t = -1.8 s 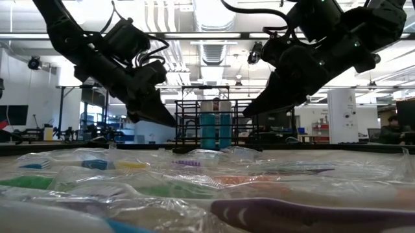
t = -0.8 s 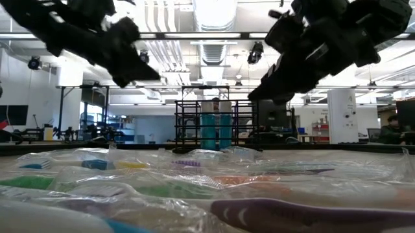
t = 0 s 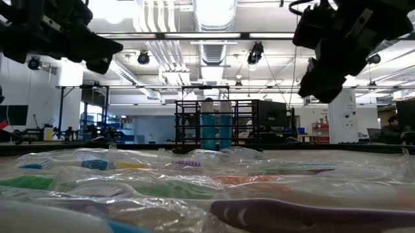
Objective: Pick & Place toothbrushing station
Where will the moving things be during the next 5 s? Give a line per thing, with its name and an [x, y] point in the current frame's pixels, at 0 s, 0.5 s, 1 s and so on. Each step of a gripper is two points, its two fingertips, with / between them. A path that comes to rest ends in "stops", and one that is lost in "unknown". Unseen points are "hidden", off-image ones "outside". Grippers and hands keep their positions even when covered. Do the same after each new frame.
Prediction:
wrapped blue and white toothbrush: [296, 158] [296, 158] [296, 158] [296, 158] [300, 158] [300, 153] [296, 125] [309, 85] [322, 45] [329, 13] [309, 11]
robot's left gripper: [121, 46]/[121, 45] [121, 51]/[120, 51] [118, 52]/[117, 51] [118, 52]/[117, 51] [118, 52]/[117, 52] [118, 52]/[117, 52] [118, 53]/[117, 52] [118, 53]/[117, 52] [118, 53]/[117, 53] [119, 55]/[118, 54] [120, 58]/[119, 58]
robot's right gripper: [300, 94]/[300, 94] [290, 119]/[289, 122] [277, 153]/[277, 153] [278, 160]/[280, 157] [287, 176]/[288, 171] [285, 175]/[284, 173] [252, 101]/[252, 101] outside outside outside outside

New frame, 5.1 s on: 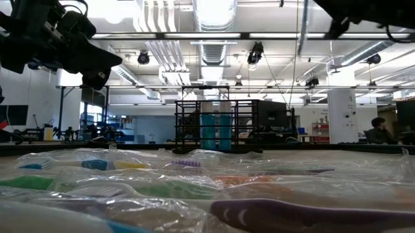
wrapped blue and white toothbrush: [305, 10] [258, 21] [242, 58] [236, 80] [238, 89] [239, 97] [241, 106] stops
robot's left gripper: [121, 59]/[120, 58] [121, 59]/[120, 58] [121, 59]/[120, 59] [121, 59]/[120, 58] [121, 59]/[120, 58] [121, 59]/[120, 58] [121, 59]/[120, 59] [121, 61]/[121, 60] [121, 62]/[120, 62] [125, 65]/[125, 65] [99, 120]/[79, 115]
robot's right gripper: outside [260, 6]/[260, 6] [240, 45]/[240, 45] [235, 71]/[235, 71] [234, 90]/[234, 90] [233, 86]/[234, 89] [259, 31]/[259, 40] [309, 18]/[309, 19] [322, 18]/[322, 18] [317, 37]/[317, 37] [318, 33]/[318, 33]

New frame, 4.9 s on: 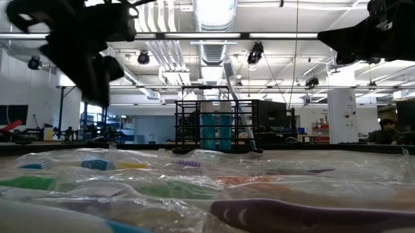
wrapped blue and white toothbrush: [108, 164] [108, 164] [109, 164] [120, 136] [138, 91] [156, 45] [167, 40] [173, 61] [179, 83] [182, 94] [184, 97]
robot's left gripper: [111, 109]/[100, 105] [91, 148]/[62, 148] [84, 175]/[56, 182] [75, 173]/[73, 173] [116, 66]/[115, 66] [149, 9]/[148, 10] [155, 27]/[154, 28] [165, 42]/[164, 43] [174, 54]/[173, 55] [177, 64]/[174, 66] [185, 57]/[170, 66]

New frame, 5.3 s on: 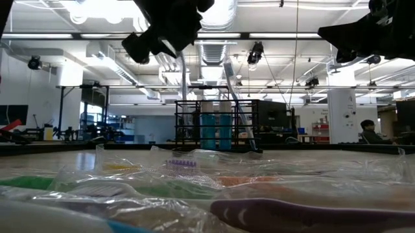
robot's left gripper: [191, 40]/[175, 54] [189, 54]/[174, 68] [166, 23]/[157, 32] [135, 21]/[132, 17] [113, 47]/[113, 47] [111, 58]/[111, 58] [113, 59]/[112, 59] [113, 61]/[112, 61] [112, 63]/[112, 63] stops
robot's right gripper: [318, 31]/[318, 31] [318, 31]/[318, 31] [318, 32]/[318, 32] [318, 31]/[318, 31] [318, 31]/[318, 31] [318, 28]/[318, 29] [296, 42]/[296, 42] [255, 80]/[255, 80] [253, 130]/[250, 134] [259, 162]/[255, 163] [274, 183]/[270, 180]

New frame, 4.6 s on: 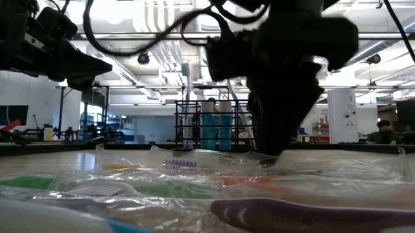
wrapped green and white toothbrush: [280, 168] [280, 167] [270, 106] [293, 24] [322, 11] [331, 11] [309, 6] [280, 6] [251, 27] [242, 58] [236, 78]
robot's left gripper: [112, 66]/[111, 66] [111, 67]/[111, 66] [111, 67]/[111, 67] [111, 69]/[111, 69] [111, 69]/[111, 69] [111, 69]/[111, 69] [113, 70]/[112, 70] [113, 71]/[112, 71] [112, 75]/[112, 75] stops
robot's right gripper: [265, 169]/[261, 169] [273, 181]/[270, 180] [247, 116]/[247, 116] [272, 2]/[272, 3] outside [339, 1]/[339, 2] outside outside [246, 13]/[246, 13] [239, 49]/[239, 49] [233, 71]/[233, 71]

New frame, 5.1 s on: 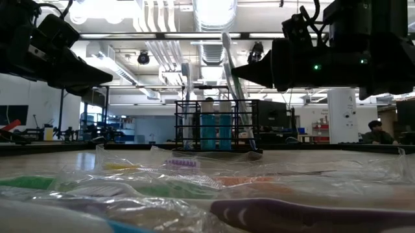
wrapped green and white toothbrush: [235, 82] [234, 86] [234, 89] [234, 93] [237, 96] [241, 96] [247, 97] [244, 98] stops
robot's left gripper: [112, 76]/[111, 76] [112, 77]/[111, 76] [112, 77]/[111, 76] [112, 77]/[111, 76] [111, 76]/[111, 76] [111, 76]/[111, 76] [111, 76]/[111, 76] [111, 76]/[111, 76] [111, 76]/[111, 76] [108, 73]/[108, 73] [102, 56]/[100, 55]
robot's right gripper: [232, 72]/[232, 72] [232, 83]/[232, 83] [229, 81]/[231, 83] [227, 64]/[231, 68] [203, 66]/[209, 68] [217, 64]/[218, 64] [227, 62]/[229, 64] [222, 39]/[228, 47] outside outside [312, 26]/[312, 26]

